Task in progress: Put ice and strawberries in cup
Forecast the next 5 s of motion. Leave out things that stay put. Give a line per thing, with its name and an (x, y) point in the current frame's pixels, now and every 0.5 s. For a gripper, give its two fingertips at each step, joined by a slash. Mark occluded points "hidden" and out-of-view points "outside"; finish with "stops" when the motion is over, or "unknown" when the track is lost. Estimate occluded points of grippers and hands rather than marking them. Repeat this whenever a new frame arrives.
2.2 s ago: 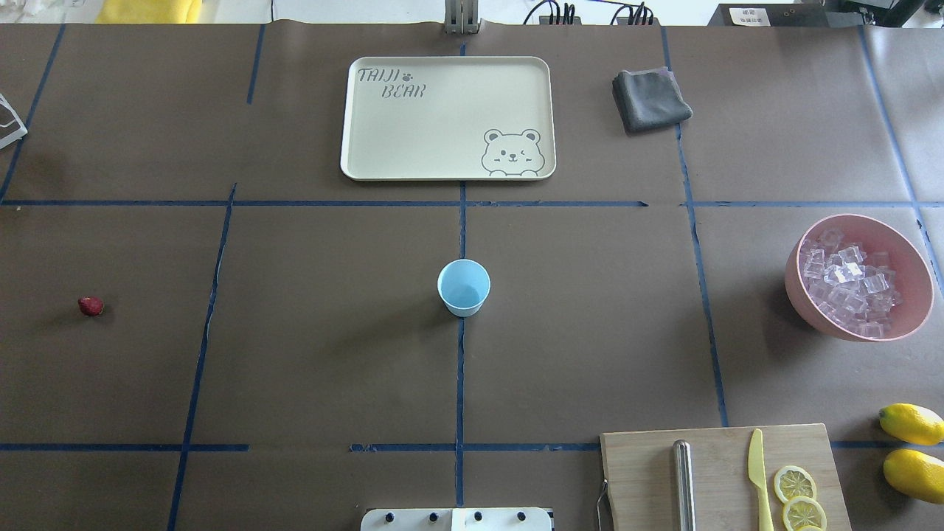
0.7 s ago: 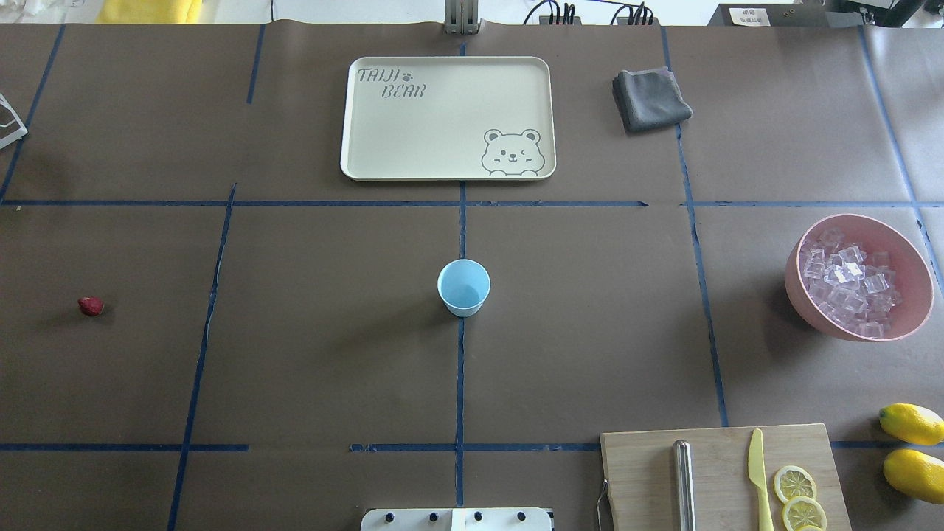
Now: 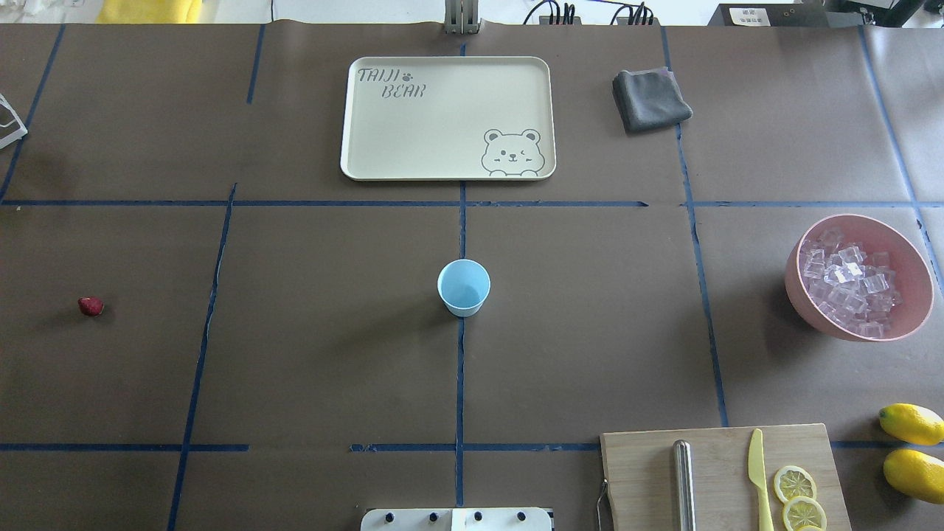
clear ice cube: (872, 299) (872, 299) (872, 299) (872, 299) (872, 299) (872, 299) (872, 298) (872, 296) (836, 287) (757, 268) (678, 250)
robot's right gripper: outside (915, 278)/outside (862, 297)/(910, 276) (860, 300)/(905, 280) (858, 301)/(899, 283) (855, 300)/(892, 283) (858, 297)/(883, 286) (867, 294)/(879, 289) (898, 293)/(910, 287) (845, 264)/(857, 260) (623, 257)/(636, 258)

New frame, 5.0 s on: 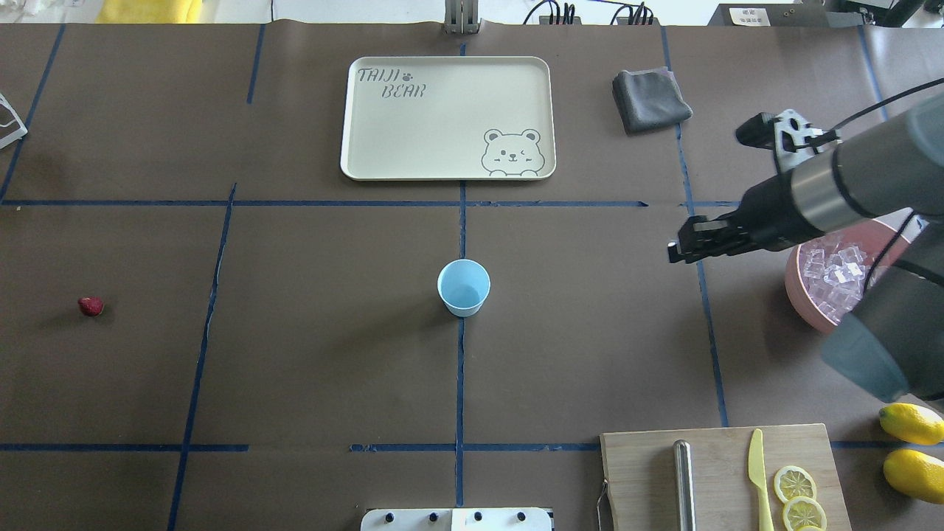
clear ice cube: (674, 249) (528, 251) (430, 253) (440, 267) (465, 288) stops
robot's right gripper: (611, 258)/(624, 259) (454, 257)/(467, 260) (440, 266)/(454, 269) (448, 277)/(461, 280) (444, 278)/(465, 282) (460, 274)/(497, 281) (598, 237)/(648, 252) (759, 263)/(811, 264) (819, 283)/(870, 279) (827, 287)/(873, 283) (829, 286)/(869, 283)

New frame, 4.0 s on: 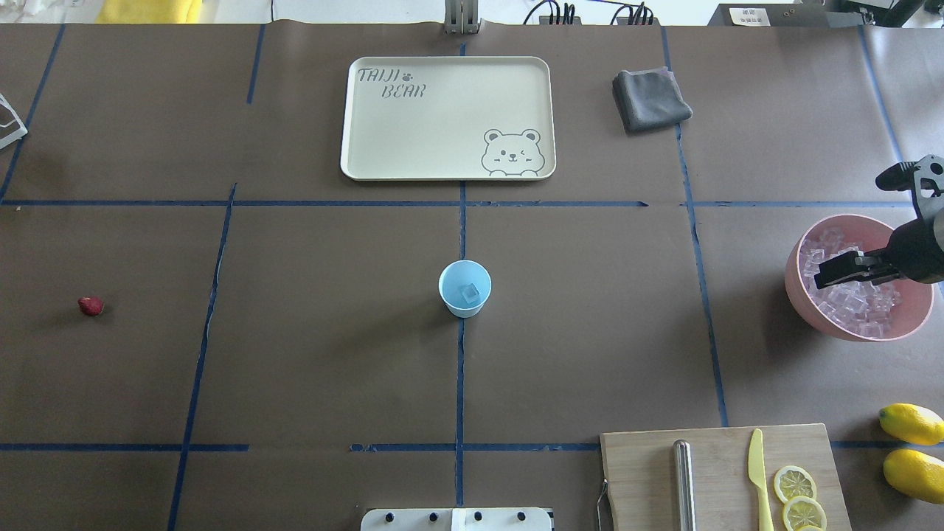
clear ice cube: (845, 274) (845, 274) (845, 274) (845, 274) (843, 274) (847, 274) (852, 251) (809, 221) (695, 223) (559, 237) (452, 251)
robot's right gripper: (820, 283)/(871, 280) (827, 288)/(873, 284) (830, 286)/(868, 283) (832, 282)/(867, 279) (836, 283)/(865, 280) (845, 281)/(857, 280) (850, 260)/(863, 259) (797, 223)/(809, 225) (619, 220)/(631, 226) (499, 251)/(513, 257) (462, 267)/(475, 273)

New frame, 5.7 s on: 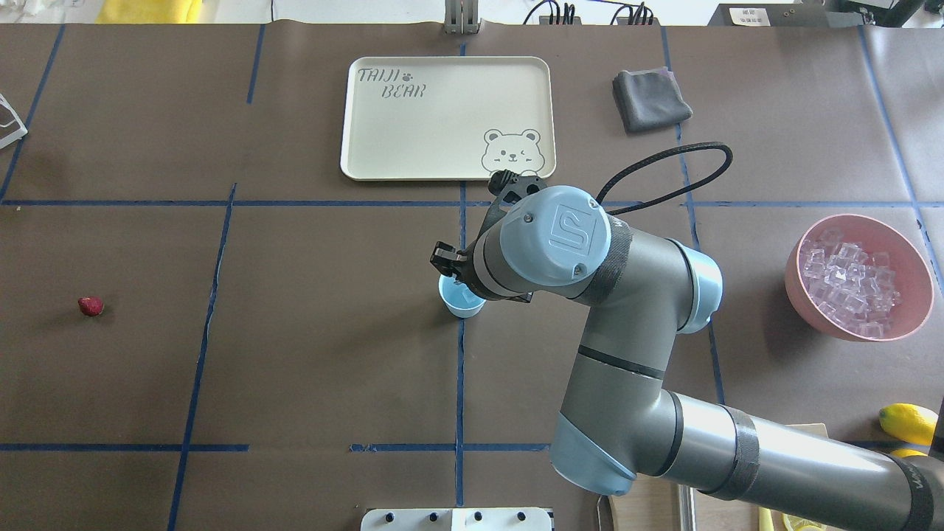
clear ice cube: (444, 265) (462, 299) stops
robot's right gripper: (456, 277)/(476, 285) (448, 267)/(494, 286) (535, 242)/(590, 268) (661, 224)/(719, 242) (788, 229)/(851, 235) (826, 244)/(889, 248) (826, 251)/(880, 256) (827, 252)/(876, 256) (827, 252)/(870, 255) (835, 254)/(857, 255) (838, 252)/(852, 253)

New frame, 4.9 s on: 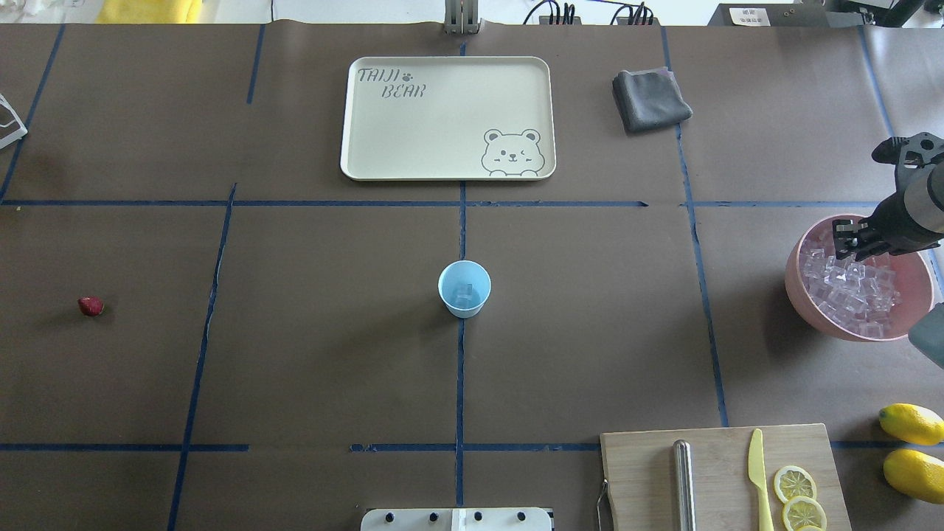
clear ice cube: (844, 254) (842, 244) (813, 234) (599, 255) (457, 274) (458, 280) (458, 287) stops
robot's left gripper: outside outside outside outside outside outside outside outside outside outside/(15, 265) (40, 291)/(98, 294)
robot's right gripper: (839, 253)/(853, 254) (840, 244)/(855, 245) (759, 229)/(773, 233) (588, 256)/(601, 261) (463, 281)/(477, 287) (452, 283)/(465, 289) (452, 283)/(468, 290) (469, 261)/(506, 278) (623, 241)/(679, 261) (758, 250)/(816, 257) (785, 255)/(843, 258)

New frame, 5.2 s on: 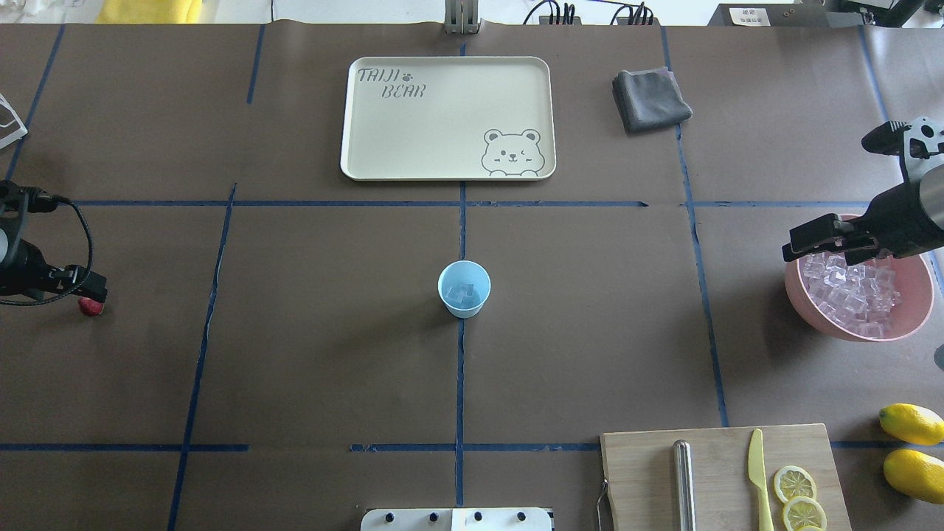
red strawberry: (91, 305) (91, 305) (91, 305) (91, 305) (91, 305) (91, 305) (91, 305) (111, 299) (190, 278) (291, 262) (386, 268)
robot's left gripper: (53, 298)/(109, 301) (59, 306)/(110, 309) (62, 304)/(111, 307) (62, 295)/(108, 299) (62, 296)/(108, 298) (64, 298)/(107, 300) (71, 302)/(103, 304) (95, 299)/(114, 300) (199, 263)/(217, 259) (364, 282)/(383, 277) (453, 284)/(472, 278)
robot's right gripper: (786, 255)/(844, 258) (785, 254)/(843, 257) (786, 253)/(844, 257) (786, 252)/(844, 256) (787, 252)/(845, 256) (787, 253)/(845, 256) (787, 253)/(845, 256) (787, 251)/(845, 255) (796, 245)/(854, 249) (807, 239)/(866, 245) (810, 237)/(869, 243)

